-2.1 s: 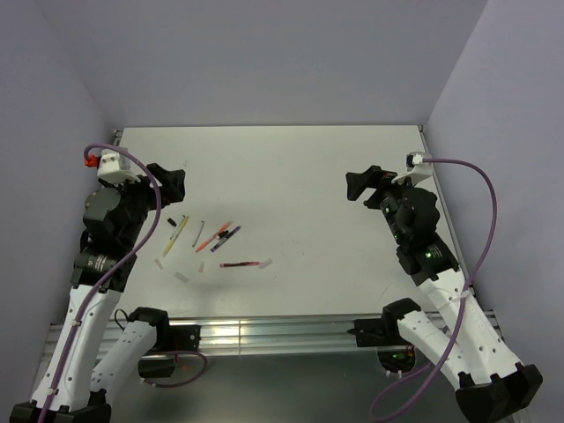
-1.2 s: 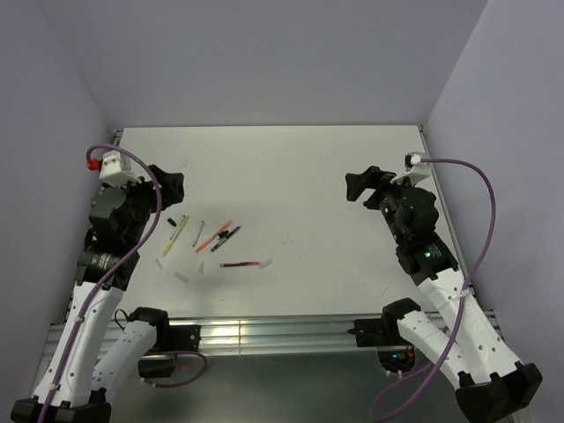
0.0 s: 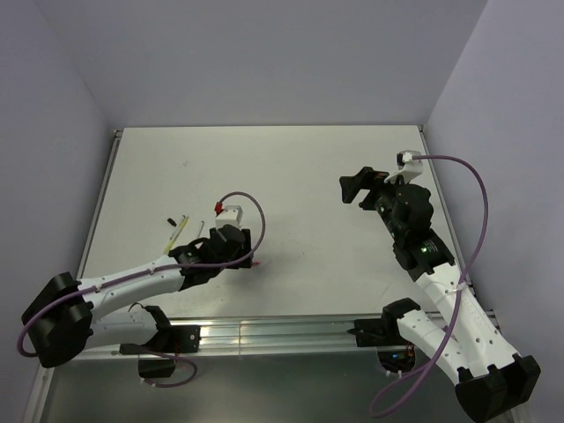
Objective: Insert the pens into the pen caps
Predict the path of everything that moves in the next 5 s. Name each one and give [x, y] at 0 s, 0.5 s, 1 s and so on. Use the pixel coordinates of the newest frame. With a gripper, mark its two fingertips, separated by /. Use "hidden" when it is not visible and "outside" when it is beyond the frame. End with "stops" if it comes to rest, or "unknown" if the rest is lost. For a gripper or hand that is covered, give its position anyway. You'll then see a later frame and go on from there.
red pen: [241, 264] [241, 264] [241, 264] [241, 264] [241, 264] hidden hidden hidden [246, 267] [251, 249] [262, 214]
robot's left gripper: [234, 252]/[251, 253] [237, 254]/[251, 255] [235, 258]/[249, 260] [234, 259]/[249, 262] [235, 259]/[250, 262] [235, 261]/[249, 264] [240, 259]/[252, 262] [244, 258]/[253, 260] [246, 258]/[251, 259] [249, 256]/[249, 256] [256, 218]/[256, 218]
robot's right gripper: [342, 177]/[370, 180] [342, 178]/[369, 180] [341, 178]/[368, 181] [341, 178]/[368, 181] [341, 179]/[368, 181] [341, 179]/[368, 182] [341, 180]/[368, 182] [341, 180]/[368, 183] [339, 181]/[366, 183] [335, 184]/[361, 184] [314, 196]/[331, 192]

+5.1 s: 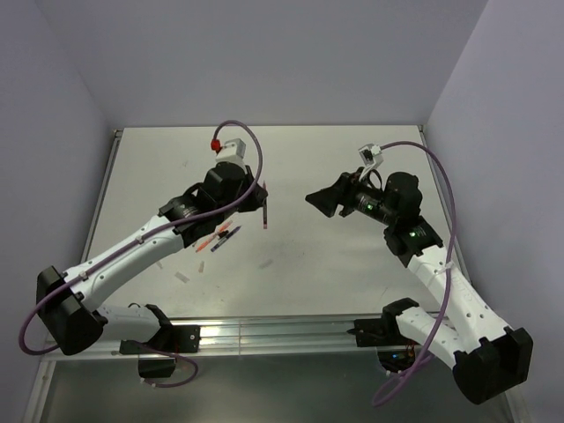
red pen: [264, 204] [276, 191] [284, 194] [291, 195] [298, 195] [310, 194] [321, 194] [328, 194] stops
robot's left gripper: [265, 192]/[265, 192] [275, 178]/[275, 178] [287, 181]/[287, 181] [291, 182]/[291, 182] [292, 181]/[292, 181] [272, 186]/[285, 184] [257, 242]/[271, 245] [254, 261]/[266, 264] [254, 260]/[266, 265] [258, 258]/[268, 263] [260, 255]/[269, 260]
robot's right gripper: [306, 197]/[319, 192] [283, 205]/[292, 200] [274, 205]/[282, 202] [275, 203]/[280, 202] [281, 202]/[281, 202] [293, 198]/[294, 198] [312, 196]/[312, 196] [317, 200]/[318, 200] stops

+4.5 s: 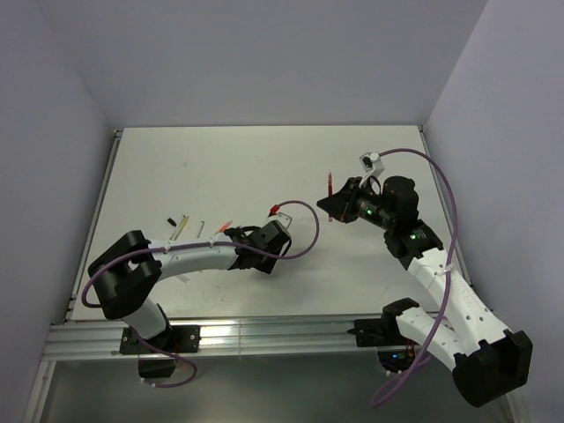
red pen: [330, 196] [330, 196] [330, 196] [330, 196] [330, 197] [323, 193] [308, 182] [280, 181] [277, 186] stops
clear pen cap: hidden hidden hidden hidden hidden hidden [261, 135] [269, 145] [267, 142] [268, 143] [273, 148]
robot's left gripper: [258, 258]/[268, 263] [260, 255]/[269, 260] [262, 257]/[271, 261] [261, 258]/[271, 262] [266, 261]/[267, 261] [270, 230]/[272, 230] [260, 128]/[261, 128] [269, 142]/[270, 142] [266, 136]/[266, 136] [269, 140]/[270, 140] [273, 143]/[274, 144]
robot's right gripper: [319, 202]/[320, 202] [319, 202]/[320, 202] [319, 202]/[320, 202] [318, 202]/[319, 202] [318, 203]/[319, 202] [317, 203]/[317, 203] [294, 189]/[295, 189] [267, 193]/[267, 193] stops

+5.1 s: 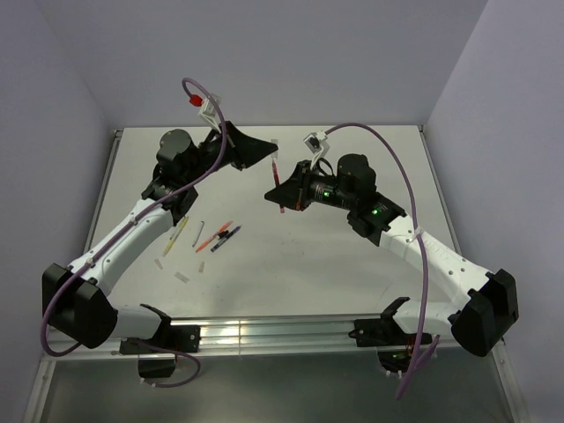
red pen: [278, 185] [280, 182] [287, 183] [293, 190] [296, 200] [299, 205] [300, 209] [301, 211] [301, 211] [303, 210] [315, 162]
clear pen cap: [275, 149] [278, 152] [285, 156] [290, 164] [291, 174] [294, 181] [294, 185] [295, 188] [295, 189] [298, 187] [319, 136]
robot's left gripper: [275, 145]/[276, 145] [278, 147]/[278, 148] [287, 153]/[287, 153] [292, 162]/[292, 162] [292, 178]/[293, 179] [297, 182]/[298, 182] [298, 186]/[298, 187] [298, 190]/[299, 191] [298, 191]/[299, 191] [297, 195]/[298, 196] [308, 271]/[308, 271]
robot's right gripper: [265, 195]/[266, 195] [268, 192]/[269, 192] [275, 191]/[276, 191] [282, 198]/[283, 197] [283, 211]/[284, 210] [287, 213]/[288, 212] [289, 216]/[290, 215] [290, 220]/[291, 219] [290, 220]/[291, 219] [291, 222]/[292, 221] [300, 163]/[301, 162]

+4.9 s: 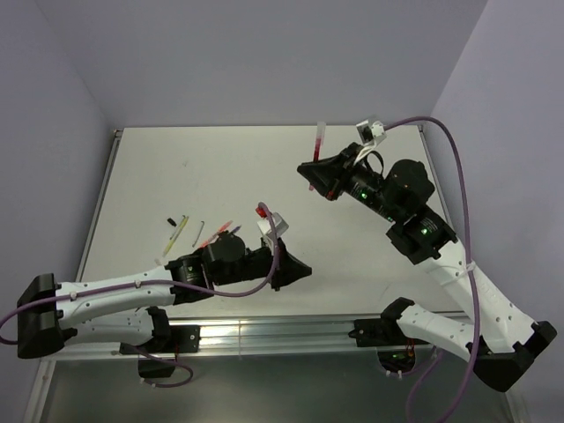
red pen: [316, 160] [311, 183] [304, 198] [297, 200] [292, 200] [289, 199] [289, 198] [289, 198] [289, 201] [287, 194] [284, 190]
clear pen cap: [320, 133] [312, 157] [304, 173] [295, 176] [289, 175] [286, 174] [287, 174] [287, 174] [285, 177] [281, 171] [278, 167]
robot's left gripper: [311, 267]/[311, 267] [267, 221]/[280, 235] [268, 167]/[283, 183] [283, 164]/[295, 180] [290, 164]/[300, 178] [295, 171]/[300, 179] [296, 173]/[299, 178] [298, 172]/[299, 173] [296, 176]/[296, 177] [291, 169]/[292, 170] [288, 164]/[290, 165]
robot's right gripper: [298, 167]/[299, 166] [299, 182]/[300, 181] [288, 211]/[289, 210] [280, 213]/[281, 211] [275, 214]/[275, 213] [273, 211]/[274, 210] [273, 211]/[274, 210] [273, 211]/[274, 210] [276, 210]/[276, 209] [275, 203]/[276, 202] [275, 197]/[276, 196]

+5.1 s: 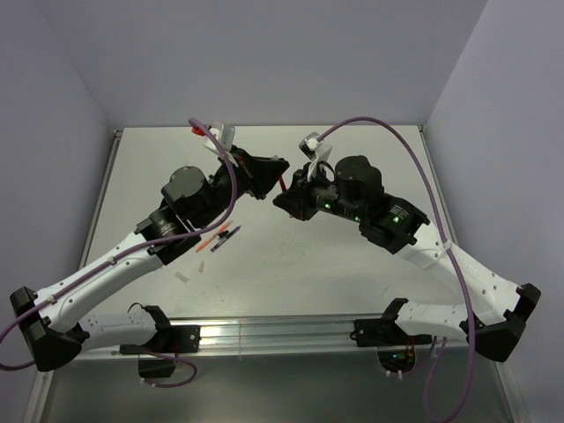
red pen: [284, 189] [286, 197] [289, 201] [292, 199] [291, 191] [290, 194] [288, 199] [287, 206] [290, 202] [295, 179] [297, 184]
clear pen cap: [278, 166] [279, 174] [281, 179] [283, 177] [281, 168] [285, 170] [286, 175] [282, 184] [285, 179] [291, 155] hidden
robot's left gripper: [287, 164]/[289, 164] [287, 170]/[289, 171] [292, 179]/[293, 180] [294, 179]/[295, 181] [293, 167]/[294, 168] [296, 165]/[298, 165] [297, 174]/[298, 175] [293, 186]/[294, 187] [292, 176]/[293, 177] [300, 154]/[301, 155] [299, 161]/[301, 161]
robot's right gripper: [275, 197]/[276, 196] [273, 204]/[275, 203] [279, 211]/[280, 210] [281, 212]/[281, 210] [280, 200]/[281, 198] [278, 198]/[279, 197] [278, 206]/[279, 204] [276, 216]/[277, 214] [277, 210]/[278, 208] [292, 194]/[303, 186] [321, 180]/[340, 176]

